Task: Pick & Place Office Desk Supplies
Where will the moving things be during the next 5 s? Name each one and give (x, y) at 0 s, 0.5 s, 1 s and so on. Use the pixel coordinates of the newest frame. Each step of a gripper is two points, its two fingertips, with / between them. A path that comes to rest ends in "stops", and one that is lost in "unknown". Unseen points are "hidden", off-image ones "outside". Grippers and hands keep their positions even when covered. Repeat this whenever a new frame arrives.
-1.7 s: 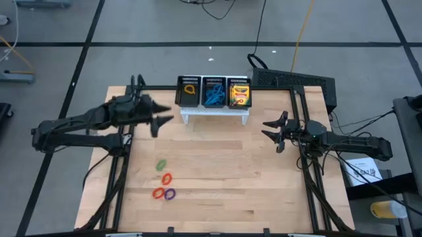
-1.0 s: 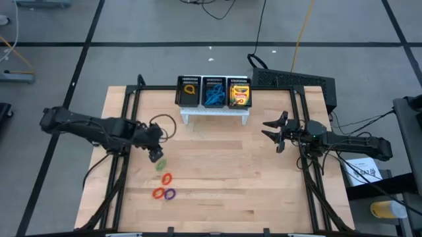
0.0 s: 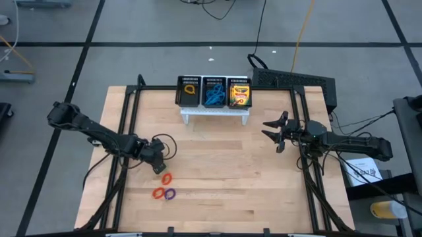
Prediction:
green ring band: hidden (162, 169) hidden hidden hidden (163, 167) (162, 167) (167, 163) (186, 152) (190, 116) (189, 90)
robot's left gripper: (158, 156)/(163, 162) (162, 161)/(165, 168) (162, 159)/(166, 166) (158, 152)/(163, 159) (154, 156)/(160, 161) (151, 158)/(158, 162) (155, 159)/(156, 160) (163, 156)/(164, 157) (190, 151)/(190, 152) (193, 114)/(193, 114) (189, 83)/(189, 84)

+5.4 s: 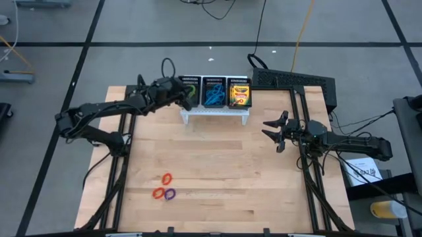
red ring band: (167, 178) (167, 178) (167, 178) (167, 178) (167, 178) (167, 178) (167, 178) (166, 177) (168, 170) (175, 157) (178, 147)
robot's left gripper: (192, 87)/(192, 88) (190, 86)/(193, 88) (187, 83)/(193, 89) (181, 129)/(182, 136) (168, 155)/(171, 161) (163, 168)/(168, 173) (165, 171)/(169, 176) (164, 171)/(167, 175) (167, 166)/(168, 166) (174, 153)/(175, 154) (180, 143)/(180, 143)

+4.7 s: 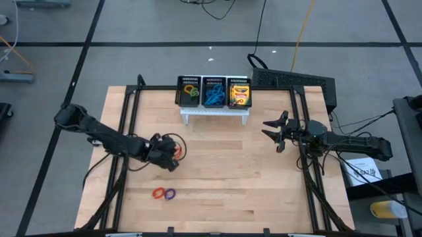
red ring band: (177, 152) (179, 145) (177, 132) (176, 120) (172, 103) (179, 89) (186, 88) (187, 91) (186, 95) stops
robot's left gripper: (176, 150)/(176, 150) (178, 141)/(178, 141) (175, 137)/(175, 137) (173, 118)/(173, 119) (168, 102)/(168, 102) (177, 87)/(177, 87) (184, 87)/(185, 87) (184, 86)/(185, 87) (183, 85)/(186, 87) (187, 90)/(192, 96) (185, 135)/(185, 142)

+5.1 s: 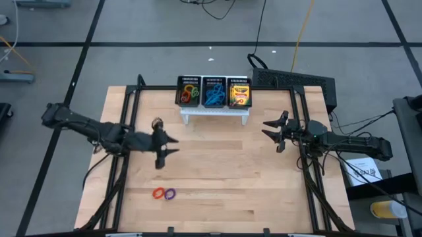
red ring band: (158, 193) (158, 193) (158, 193) (161, 192) (161, 192) (170, 176) (179, 157) (181, 140) (181, 120) (173, 91) (185, 81)
robot's left gripper: (180, 141)/(180, 149) (168, 176)/(169, 182) (156, 184)/(159, 190) (157, 186)/(158, 192) (157, 186)/(158, 188) (168, 174)/(169, 175) (176, 155)/(177, 156) (179, 144)/(179, 145) (181, 120)/(181, 121) (172, 92)/(173, 92) (181, 82)/(182, 82)

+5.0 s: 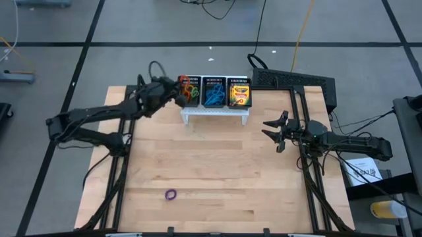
red ring band: (185, 81) (191, 82) (191, 86) stops
purple ring band: (171, 194) (171, 194) (171, 194) (171, 194) (171, 194) (171, 194) (171, 194) hidden hidden hidden (189, 166)
robot's left gripper: (181, 82)/(182, 82) (187, 84)/(188, 84) (187, 84)/(188, 85) (184, 82)/(191, 86) (198, 107)/(200, 114) (193, 167)/(188, 174) (177, 190)/(178, 196) (169, 187)/(171, 193) (170, 186)/(172, 189) (172, 185)/(172, 185) (188, 167)/(188, 168)

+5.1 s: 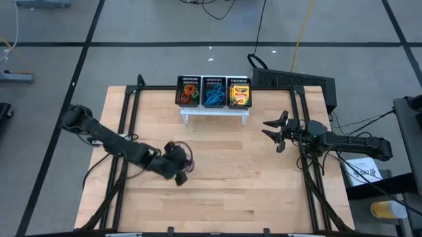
purple ring band: (189, 166) (200, 153) (197, 137) (183, 105) (186, 91) (194, 82) (193, 84) stops
robot's left gripper: (191, 162)/(191, 163) (202, 149)/(202, 149) (199, 136)/(199, 137) (182, 102)/(182, 102) (185, 82)/(185, 82) (192, 77)/(192, 77) (189, 80)/(191, 81) (181, 77)/(189, 82) (159, 88)/(166, 96) (156, 105)/(162, 113) (168, 115)/(170, 124)

